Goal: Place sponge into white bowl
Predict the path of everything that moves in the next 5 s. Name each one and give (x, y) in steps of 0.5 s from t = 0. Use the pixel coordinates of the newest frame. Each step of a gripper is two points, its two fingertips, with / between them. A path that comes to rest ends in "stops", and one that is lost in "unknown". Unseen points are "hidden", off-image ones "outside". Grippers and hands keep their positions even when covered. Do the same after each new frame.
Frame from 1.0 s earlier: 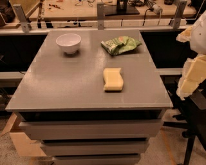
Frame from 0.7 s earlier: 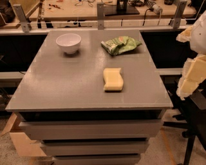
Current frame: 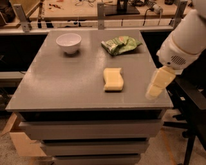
yellow sponge: (113, 80) (113, 80) (113, 80) (113, 80) (113, 80) (113, 80) (112, 80) (112, 77) (114, 67) (114, 58) (108, 53)
robot gripper with yellow fingers: (150, 97)/(158, 54) (133, 97)/(148, 60) (129, 96)/(145, 61) (118, 97)/(134, 64) (108, 99)/(122, 67) (106, 96)/(119, 70) (105, 92)/(116, 72) (106, 87)/(115, 71) (108, 77)/(117, 62) (109, 69)/(118, 53) (104, 63)/(112, 47)

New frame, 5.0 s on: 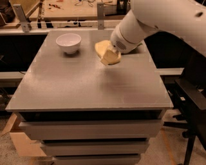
yellow sponge: (108, 53) (91, 40) (82, 37) (77, 35) (71, 33) (71, 32) (72, 32) (71, 33) (70, 35) (70, 37) (69, 41)
robot gripper with yellow fingers: (104, 63)/(112, 47) (88, 50)/(95, 35) (80, 46)/(86, 32) (74, 44)/(80, 30) (69, 41)/(74, 28) (69, 40)/(75, 27) (69, 39)/(75, 27) (68, 40)/(74, 28) (67, 42)/(73, 28) (66, 45)/(74, 24) (65, 48)/(74, 21)

